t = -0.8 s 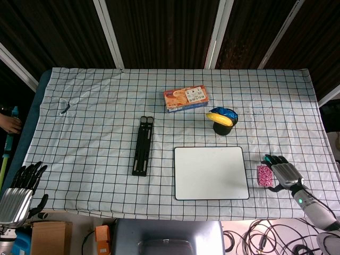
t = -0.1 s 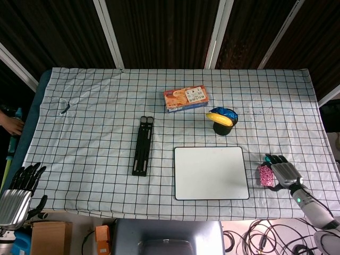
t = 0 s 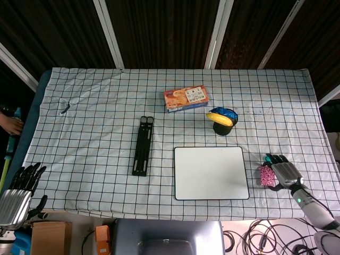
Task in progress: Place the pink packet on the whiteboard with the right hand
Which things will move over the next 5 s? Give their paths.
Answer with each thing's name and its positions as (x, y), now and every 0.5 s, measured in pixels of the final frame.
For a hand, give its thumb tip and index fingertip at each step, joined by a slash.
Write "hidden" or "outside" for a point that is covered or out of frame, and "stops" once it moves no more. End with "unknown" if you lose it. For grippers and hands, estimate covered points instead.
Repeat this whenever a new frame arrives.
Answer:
pink patterned packet: (268, 176) (265, 170) (235, 166) (220, 165) stops
small round teal magnet: (268, 158) (268, 158) (268, 158) (268, 158) (268, 158) (268, 158) (268, 158) (268, 158) (268, 159) (266, 159) (246, 154)
right robot hand: (268, 186)/(262, 166) (264, 178)/(260, 161) (238, 175)/(231, 156) (228, 175)/(218, 151) (252, 170)/(244, 147) (270, 168)/(266, 149) (270, 168)/(267, 153) (269, 166)/(267, 153) (268, 165)/(268, 154) (266, 163)/(266, 155) (247, 159)/(246, 150)
human hand: (22, 121)/(24, 125) (21, 120)/(23, 124) (22, 121)/(24, 125) (22, 121)/(24, 125) (22, 122)/(24, 126) (21, 123)/(22, 129) (22, 125)/(21, 131) (22, 126)/(22, 132) (22, 126)/(22, 132) (21, 124)/(22, 128) (21, 123)/(22, 128)

